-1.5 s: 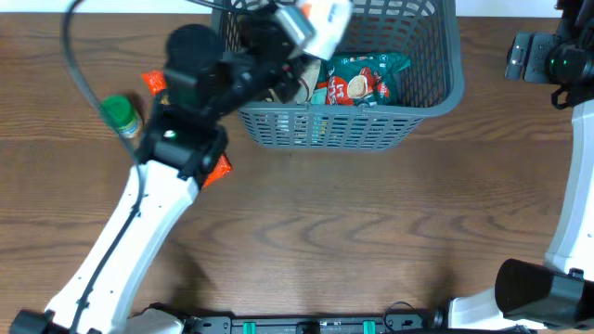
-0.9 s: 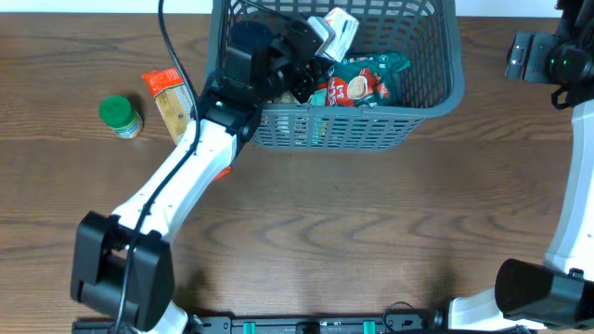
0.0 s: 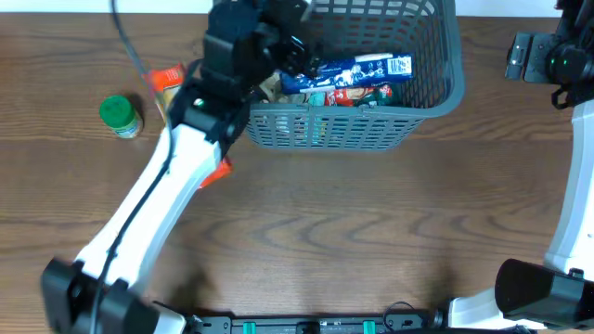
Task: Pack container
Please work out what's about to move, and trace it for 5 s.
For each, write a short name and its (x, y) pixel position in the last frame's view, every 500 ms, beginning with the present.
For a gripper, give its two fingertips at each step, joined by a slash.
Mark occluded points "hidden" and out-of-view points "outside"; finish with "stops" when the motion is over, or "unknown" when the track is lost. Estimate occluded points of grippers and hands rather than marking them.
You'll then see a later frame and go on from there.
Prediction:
left gripper: (295, 17)/(317, 67) (208, 49)/(244, 80) (121, 82)/(171, 93) (143, 98)/(189, 98) (169, 122)/(209, 108) (168, 127)/(209, 111) (168, 130)/(211, 113) (167, 138)/(216, 116) (165, 147)/(221, 120) (167, 147)/(215, 125) (184, 133)/(199, 128)

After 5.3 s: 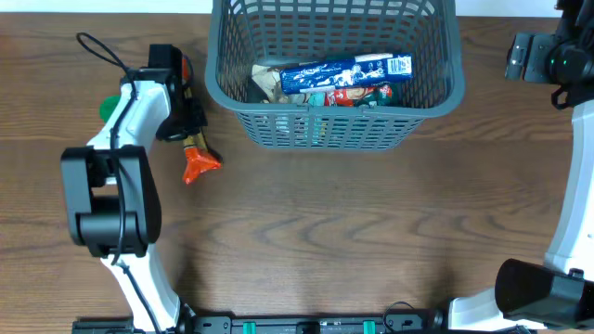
orange-ended spaghetti packet: (189, 119) (141, 61) (160, 26) (260, 29) (318, 45) (320, 66) (320, 98) (320, 105) stops
left gripper: (184, 132)/(199, 126) (141, 76)/(158, 72) (154, 39)/(171, 37) (248, 23)/(259, 39) (293, 48)/(301, 64) (294, 62)/(300, 81) (293, 37)/(298, 69) (204, 38)/(224, 67) (93, 44)/(133, 68) (57, 58)/(102, 73) (71, 78)/(111, 81)

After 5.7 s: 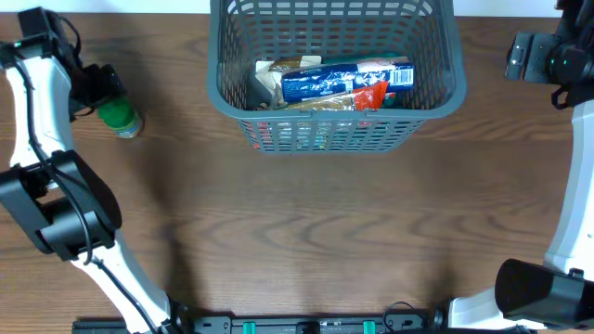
left gripper: (91, 106)/(124, 91) (92, 109)/(131, 89) (94, 115)/(136, 93) (97, 121)/(140, 98) (100, 125)/(144, 103) (104, 127)/(144, 107) (109, 125)/(141, 109) (109, 125)/(141, 109) (109, 69)/(138, 69) (109, 13)/(135, 29) (192, 2)/(212, 26)

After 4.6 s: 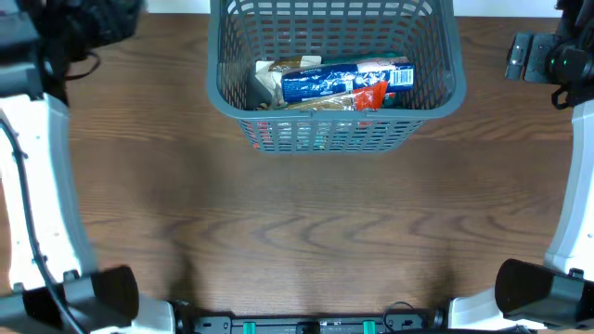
small jar with green lid: hidden hidden (314, 18) (316, 101) (306, 105) stops
left gripper: (110, 2)/(135, 20) (213, 2)/(232, 28) (316, 2)/(329, 35) (325, 13)/(336, 39) (258, 0)/(265, 30) (85, 9)/(132, 39) (85, 9)/(132, 39) (85, 9)/(132, 39) (2, 7)/(67, 7) (0, 153)/(76, 122) (100, 196)/(137, 163)

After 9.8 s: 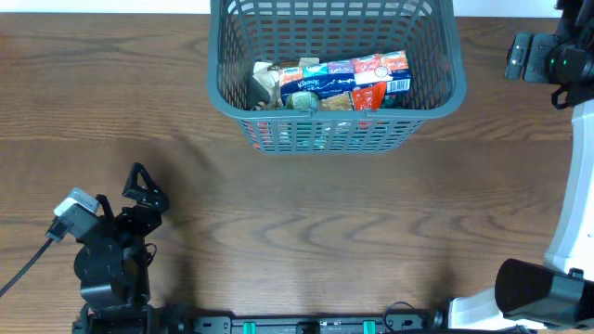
right gripper: (510, 58)/(577, 65) (510, 58)/(578, 65) (511, 58)/(579, 66) (514, 54)/(585, 59) (508, 50)/(589, 44) (469, 112)/(556, 90) (436, 159)/(518, 137) (424, 175)/(500, 159) (427, 178)/(500, 170) (437, 173)/(509, 175) (432, 174)/(502, 176)

